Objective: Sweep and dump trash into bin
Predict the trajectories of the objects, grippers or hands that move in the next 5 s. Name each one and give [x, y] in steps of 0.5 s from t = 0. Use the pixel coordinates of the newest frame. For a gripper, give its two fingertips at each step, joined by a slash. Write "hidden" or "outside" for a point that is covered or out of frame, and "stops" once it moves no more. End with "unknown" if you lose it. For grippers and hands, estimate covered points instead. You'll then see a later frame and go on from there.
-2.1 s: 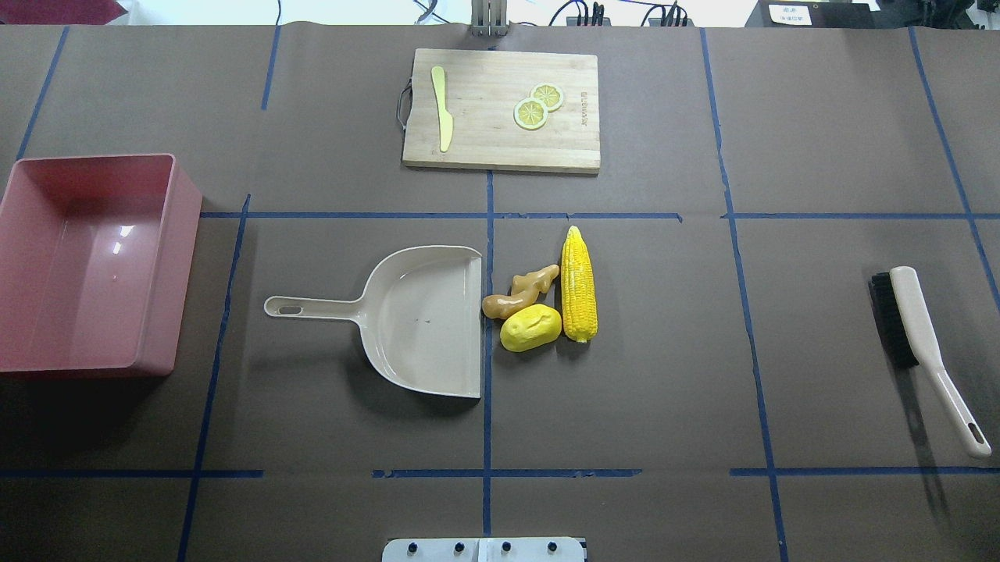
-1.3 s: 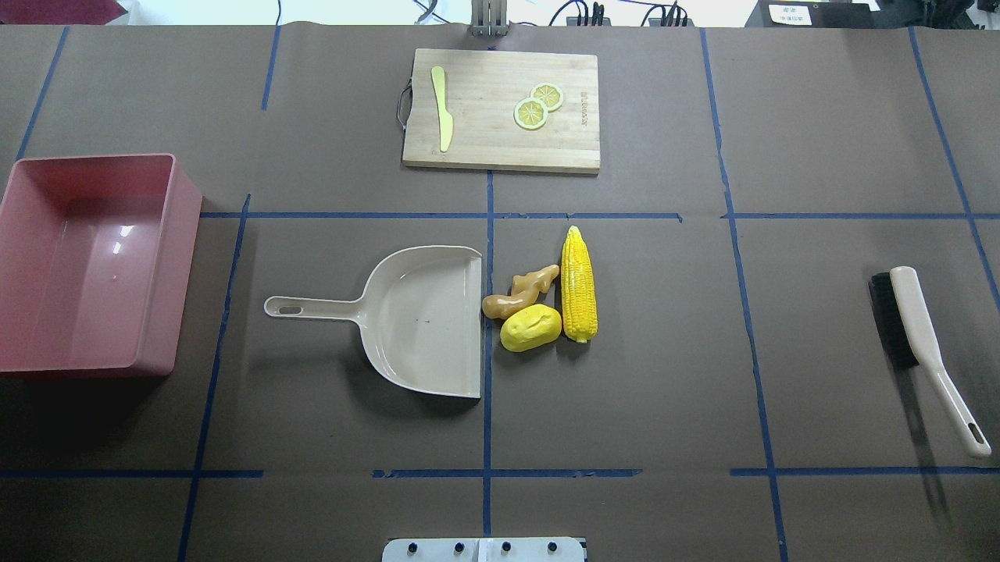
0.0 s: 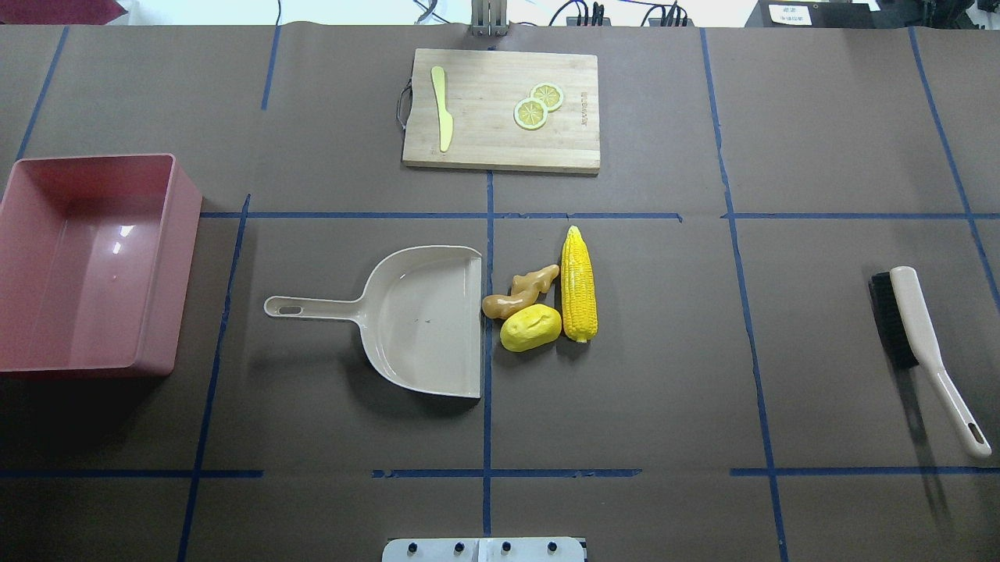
hand brush with black bristles: [922, 347] [922, 347] [922, 347] [922, 347] [922, 347] [919, 348] [882, 343] [810, 330] [758, 314] [732, 308] [721, 310]
robot's left gripper: outside [36, 167]/[80, 180] [172, 173]/[208, 195] [210, 176]/[243, 205] [223, 181]/[254, 212] [234, 182]/[265, 214] [253, 179]/[280, 218] [281, 203]/[291, 254] [312, 253]/[318, 308] [328, 276]/[332, 332] [327, 290]/[331, 341]
robot's right gripper: outside [977, 304]/outside [958, 358]/outside [918, 381]/[977, 383] [905, 393]/[959, 397] [918, 400]/[941, 402] [896, 397]/[911, 397] [815, 386]/[829, 384] [760, 368]/[774, 365] [740, 365]/[755, 362] [736, 368]/[751, 365]

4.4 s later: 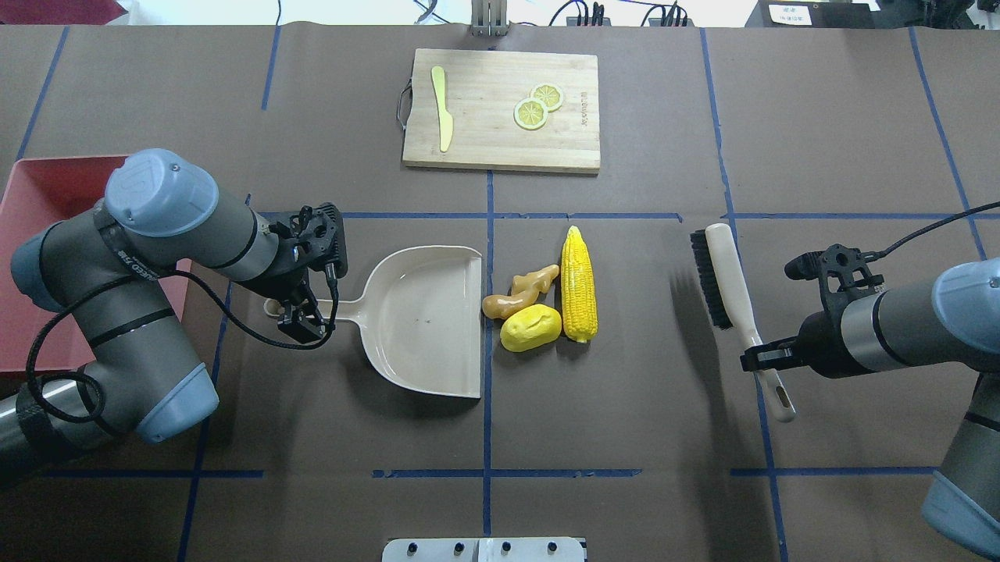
beige dustpan: [403, 318] [402, 310] [401, 302] [401, 295] [404, 296] [408, 296] [414, 298] [429, 301] [449, 303] [465, 295] [469, 267]
hand brush with black bristles: [736, 308] [724, 309] [713, 311] [700, 313] [685, 317] [671, 320] [649, 323] [611, 328] [563, 337] [537, 338] [559, 321]
yellow corn cob: [578, 287] [578, 287] [578, 287] [578, 287] [578, 287] [578, 287] [578, 287] [558, 288] [522, 290] [502, 284] [518, 261]
brown ginger root: [522, 292] [522, 292] [522, 292] [522, 292] [522, 292] [522, 292] [523, 292] [512, 287] [491, 279] [477, 263] [478, 233]
yellow potato: [531, 328] [531, 328] [531, 328] [531, 328] [531, 328] [531, 328] [531, 328] [515, 327] [485, 327] [467, 318] [475, 294]
robot's left gripper: [325, 272]/[330, 327] [328, 286]/[333, 340] [326, 299]/[329, 337] [322, 304]/[324, 324] [326, 303]/[327, 323] [328, 295]/[328, 316] [333, 297]/[333, 317] [352, 300]/[352, 320] [382, 305]/[383, 326] [392, 302]/[393, 322] [398, 279]/[402, 299]
robot's right gripper: [743, 365]/[757, 362] [738, 366]/[753, 363] [723, 367]/[738, 364] [707, 370]/[722, 367] [690, 376]/[705, 373] [675, 377]/[691, 374] [653, 377]/[669, 375] [607, 386]/[623, 386] [557, 400]/[573, 400] [522, 395]/[539, 395] [548, 379]/[566, 380]

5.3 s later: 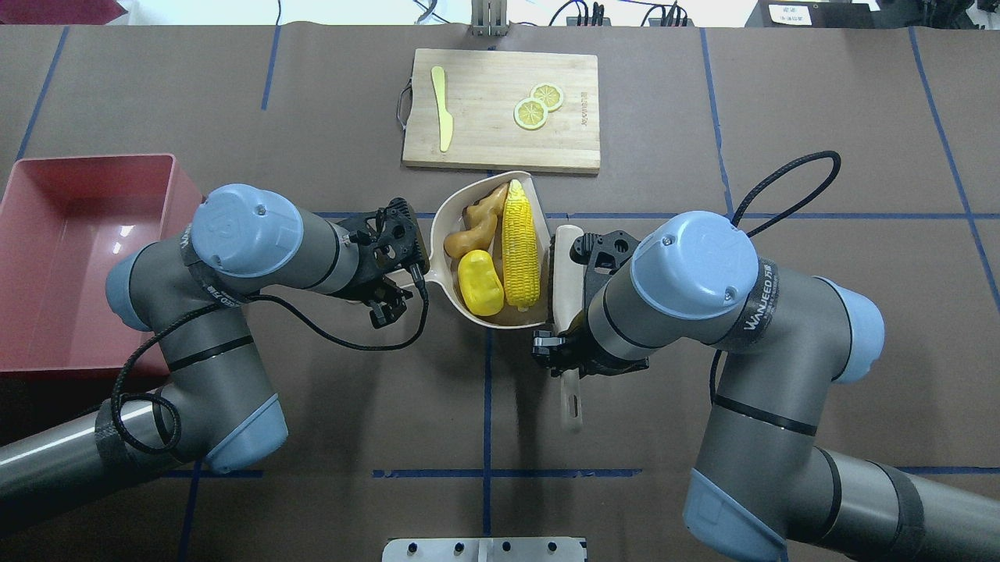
beige dustpan: [470, 254] [465, 221] [315, 174] [145, 125] [66, 141] [11, 162] [7, 169] [4, 163] [8, 141] [69, 107] [217, 146]
hand brush with black bristles: [566, 314] [632, 255] [688, 243] [742, 238] [747, 238] [746, 241] [741, 247] [737, 251] [732, 255] [722, 261] [716, 264]
yellow corn cob: [520, 248] [504, 216] [353, 171] [184, 124] [94, 148] [30, 176] [42, 214] [87, 286] [112, 328] stops
brown ginger root: [477, 222] [458, 193] [313, 146] [149, 98] [68, 107] [12, 122] [35, 147] [94, 192] [129, 218] stops
yellow potato: [480, 283] [464, 253] [307, 207] [130, 157] hidden hidden hidden hidden [61, 277] stops
robot's left gripper: [402, 276]/[407, 297] [390, 254]/[397, 274] [273, 197]/[279, 217] [59, 156]/[62, 177] outside outside outside outside outside outside [125, 114]/[120, 138]
robot's right gripper: [556, 369]/[575, 371] [611, 309]/[630, 313] [697, 291]/[716, 294] [733, 293]/[752, 296] [736, 296]/[755, 298] [734, 298]/[753, 300] [731, 303]/[750, 305] [726, 306]/[744, 308] [722, 311]/[741, 312] [711, 317]/[729, 318] [707, 319]/[725, 320]

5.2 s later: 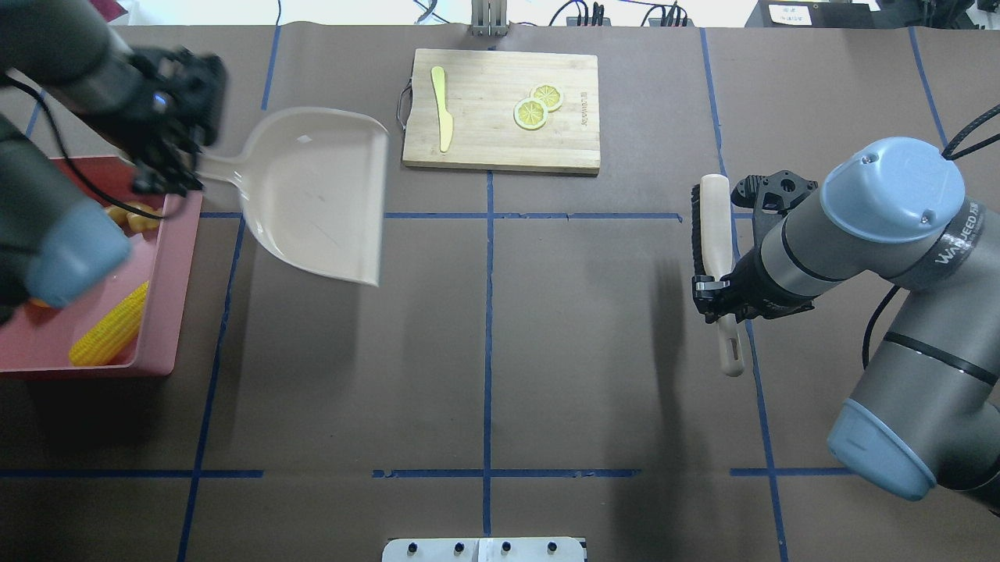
beige dustpan: [297, 190] [376, 282] [390, 308] stops
hand brush with black bristles: [716, 264] [715, 264] [714, 264] [713, 264] [724, 263] [771, 269] [855, 305] [901, 330] stops
robot's left gripper: [199, 165]/[195, 188] [296, 262]/[292, 284] [317, 288]/[315, 311] [319, 268]/[312, 327] [301, 240]/[296, 303] [145, 165]/[155, 227] outside/[20, 177] outside outside outside outside
robot's right gripper: [707, 318]/[726, 320] [707, 318]/[725, 320] [705, 318]/[723, 319] [703, 318]/[721, 319] [708, 318]/[726, 319] [770, 320]/[788, 320] [872, 355]/[889, 355] [908, 387]/[924, 387] [909, 388]/[926, 389] [935, 344]/[989, 352] outside

